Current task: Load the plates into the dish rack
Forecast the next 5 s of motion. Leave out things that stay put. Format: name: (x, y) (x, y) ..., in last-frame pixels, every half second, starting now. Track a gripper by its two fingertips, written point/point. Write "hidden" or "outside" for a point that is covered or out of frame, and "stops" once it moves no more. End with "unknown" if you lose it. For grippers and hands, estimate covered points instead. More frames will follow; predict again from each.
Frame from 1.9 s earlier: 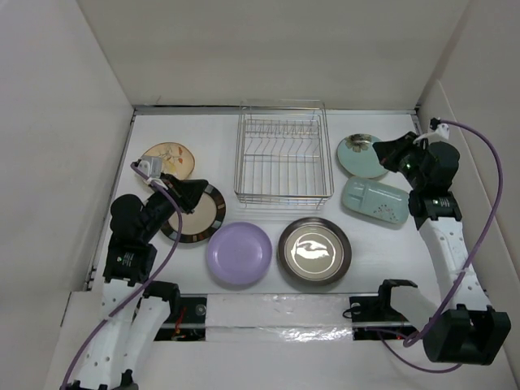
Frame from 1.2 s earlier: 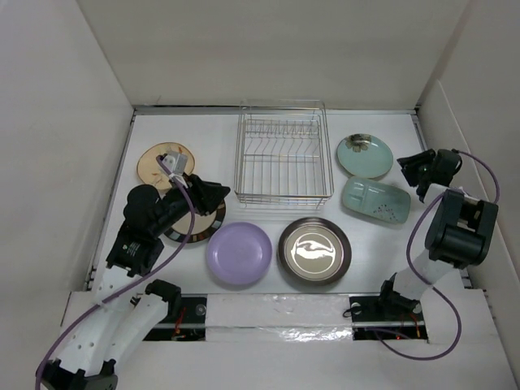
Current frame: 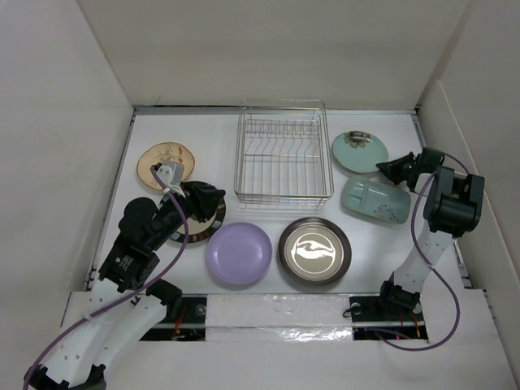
round teal flower plate: (360, 152) (353, 122) (341, 96) (330, 105) (326, 107) (322, 113) (316, 121) (312, 127) (315, 123) stops
robot's left gripper: (216, 186)/(224, 190) (218, 186)/(226, 188) (217, 185)/(225, 186) (218, 190)/(220, 190) (219, 191)/(221, 191) (220, 190)/(222, 191) (220, 190)/(222, 190) (222, 192)/(224, 192) (225, 194)/(227, 194) (221, 189)/(223, 190) (221, 189)/(223, 190)
robot's right gripper: (378, 165)/(378, 165) (406, 118)/(406, 118) (369, 102)/(369, 102) (348, 100)/(348, 100) (344, 99)/(344, 99) (346, 96)/(346, 96) (328, 108)/(328, 108) (328, 119)/(328, 119) (323, 103)/(341, 105) (381, 159)/(381, 159) (377, 212)/(384, 222)

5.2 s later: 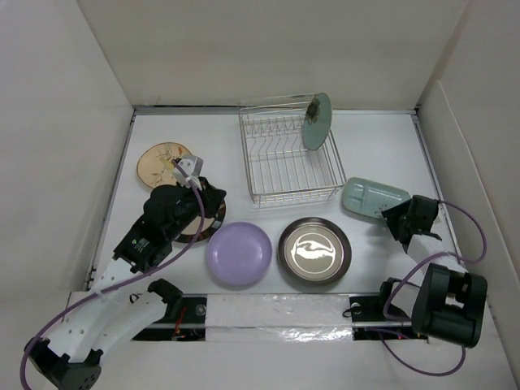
rectangular teal plate: (376, 201) (372, 194) (369, 191) (367, 189) hidden hidden hidden hidden (305, 120) (305, 131) (306, 130)
robot's right gripper: (383, 213)/(389, 224) (390, 191)/(395, 199) (383, 192)/(385, 196) (394, 192)/(394, 192) (378, 69)/(378, 69) (334, 88)/(334, 88) (323, 87)/(323, 87) (316, 101)/(316, 101) (321, 105)/(321, 105) (311, 112)/(316, 111) (299, 101)/(320, 100)

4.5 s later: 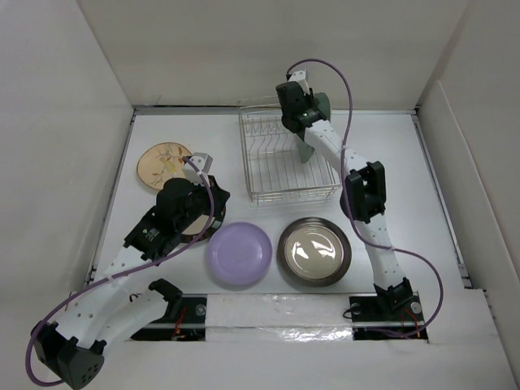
cream plate with metallic rim: (314, 251) (314, 251) (314, 251) (314, 251) (301, 247) (310, 244) (315, 231) (301, 169) (297, 105) (302, 97) (299, 102)
purple plate: (239, 253) (239, 253) (239, 253) (239, 254) (230, 262) stops
robot's left gripper: (227, 192)/(229, 193) (227, 192)/(229, 193) (227, 192)/(229, 193) (224, 191)/(229, 192) (224, 191)/(229, 192) (225, 191)/(229, 192) (224, 191)/(229, 192) (215, 187)/(223, 188) (218, 187)/(221, 188) stops
robot's right gripper: (309, 112)/(316, 110) (303, 100)/(322, 99) (339, 221)/(347, 224) (331, 239)/(349, 253) (324, 245)/(326, 247) (338, 243)/(339, 244) (342, 223)/(343, 223) (324, 155)/(324, 155) (319, 89)/(320, 89) (319, 83)/(320, 83) (311, 88)/(311, 88)

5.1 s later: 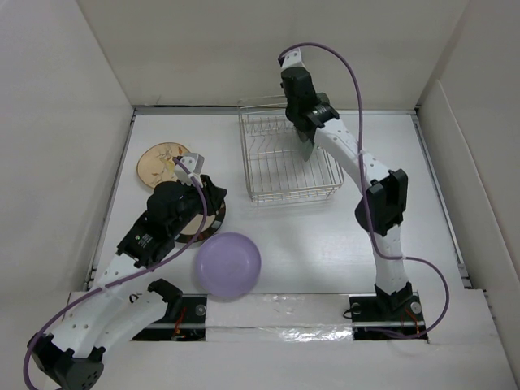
cream plate with metallic rim: (298, 104) (294, 116) (297, 118) stops
purple plate: (228, 265) (228, 265) (228, 265) (228, 265) (228, 265) (228, 265) (249, 255) (272, 167) (295, 97) (292, 107) (291, 112)
robot's right gripper: (309, 90)/(310, 90) (301, 102)/(302, 102) (289, 109)/(312, 105) (291, 140)/(291, 140) (261, 257)/(271, 253) (255, 256)/(261, 254) (278, 242)/(278, 242) (312, 108)/(312, 108) (308, 80)/(308, 80) (299, 91)/(299, 91) (298, 91)/(298, 91)

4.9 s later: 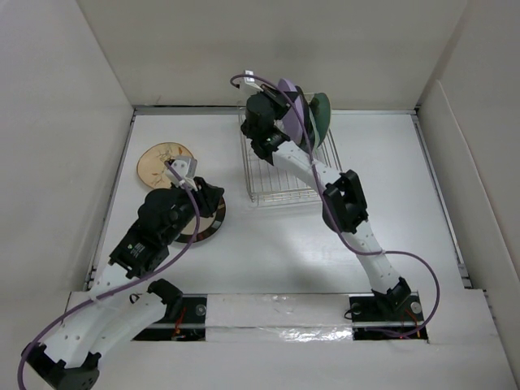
purple plate: (291, 111) (293, 115) (287, 127) (291, 125) stops
cream plate with dark striped rim: (193, 213) (193, 213) (193, 213) (193, 213) (193, 213) (193, 213) (192, 213) (191, 212) (197, 227) (212, 213) (243, 136)
robot's left gripper: (218, 187)/(222, 188) (222, 190)/(227, 192) (224, 193)/(229, 194) (222, 191)/(227, 193) (213, 186)/(215, 186) (199, 180)/(206, 181) (199, 182)/(206, 183) (199, 183)/(207, 184) (201, 183)/(209, 184) (164, 179)/(176, 179) (169, 178)/(182, 178)
robot's right gripper: (298, 92)/(298, 92) (297, 95)/(297, 95) (289, 108)/(289, 108) (282, 106)/(299, 95) (264, 121)/(264, 121) (214, 250)/(233, 248) (201, 227)/(216, 233) (206, 229)/(207, 230) (224, 240)/(224, 240) (233, 225)/(233, 225) (266, 141)/(266, 141)

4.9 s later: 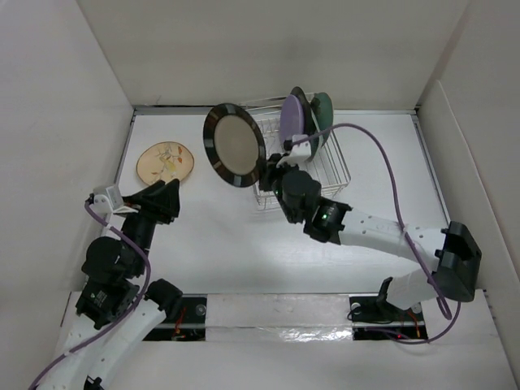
cream plate with dark striped rim: (234, 145) (277, 97) (274, 107) (273, 117) (273, 122) stops
tan bird-pattern plate: (165, 165) (165, 165) (165, 165) (165, 165) (165, 165) (165, 165) (165, 165) (165, 165) (166, 163) (167, 159) (169, 155)
robot's left gripper: (163, 179)/(176, 178) (186, 178)/(199, 177) (188, 178)/(202, 177) (189, 177)/(203, 177) (191, 177)/(204, 177) (200, 176)/(203, 175) (189, 161)/(196, 156) (132, 185)/(139, 174) (143, 190)/(149, 179) (148, 180)/(150, 176) (151, 168)/(152, 166)
robot's right gripper: (259, 158)/(259, 158) (290, 108)/(290, 108) (287, 113)/(287, 113) (287, 119)/(287, 119) (283, 129)/(287, 129) (273, 108)/(295, 109) (287, 165)/(287, 165) (301, 165)/(302, 165) (298, 169)/(299, 168) stops

